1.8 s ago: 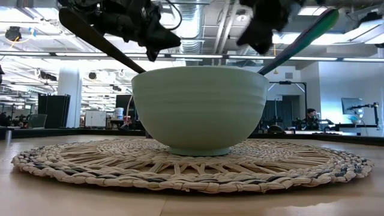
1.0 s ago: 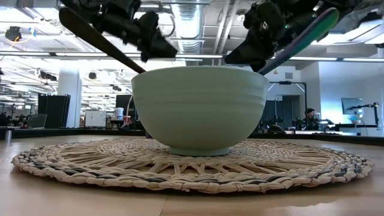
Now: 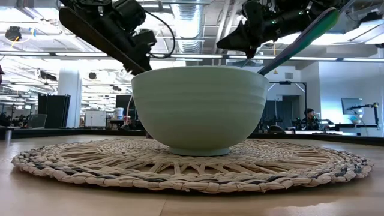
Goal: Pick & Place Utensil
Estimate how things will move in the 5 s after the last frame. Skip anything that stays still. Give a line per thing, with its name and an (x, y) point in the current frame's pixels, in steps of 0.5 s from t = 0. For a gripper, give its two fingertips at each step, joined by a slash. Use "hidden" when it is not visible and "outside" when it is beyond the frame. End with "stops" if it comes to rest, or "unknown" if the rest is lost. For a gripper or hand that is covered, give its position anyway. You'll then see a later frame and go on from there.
purple plastic cup: (160, 106) (160, 106) (159, 106) (158, 106) (161, 98) (151, 78) (146, 90) (144, 96) stops
robot's left gripper: (156, 84)/(157, 83) (156, 84)/(157, 84) (155, 85)/(156, 85) (158, 92)/(159, 92) (169, 68)/(169, 68) (150, 39)/(150, 38) (149, 55)/(148, 53) (156, 39)/(155, 33) (145, 4)/outside (61, 48)/(63, 41) outside

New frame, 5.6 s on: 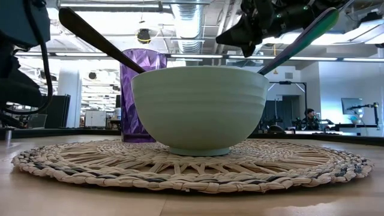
purple straw: hidden hidden (51, 101) hidden hidden (154, 12) (151, 36) (148, 57) (148, 62) stops
robot's left gripper: outside outside (60, 86)/(60, 86) outside outside outside outside outside outside outside outside
robot's right gripper: (216, 41)/(216, 41) (216, 40)/(216, 40) (216, 39)/(216, 39) (216, 39)/(216, 39) (216, 40)/(216, 40) (216, 40)/(216, 40) (216, 40)/(216, 40) (216, 40)/(216, 40) (221, 30)/(221, 30) (265, 5)/(265, 5) (290, 4)/(290, 4)

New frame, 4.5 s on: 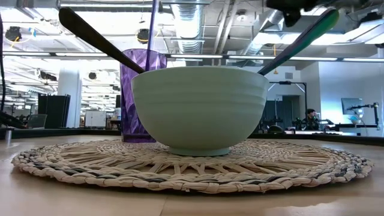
robot's left gripper: outside outside (90, 13)/(90, 13) (99, 45)/(99, 45) stops
robot's right gripper: (265, 5)/(265, 5) (290, 4)/(290, 4) (302, 11)/(302, 11) (303, 30)/(303, 30) (301, 43)/(301, 43) (302, 43)/(302, 43) (294, 57)/(294, 57) (293, 66)/(293, 66) stops

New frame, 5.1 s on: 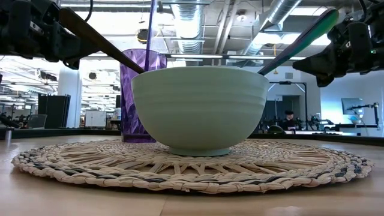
robot's left gripper: (101, 46)/(101, 46) (101, 47)/(101, 46) (102, 57)/(102, 57) (102, 70)/(102, 70) (103, 63)/(102, 62) (103, 61)/(102, 61) (102, 54)/(102, 54) (102, 52)/(102, 52) (101, 42)/(100, 42) stops

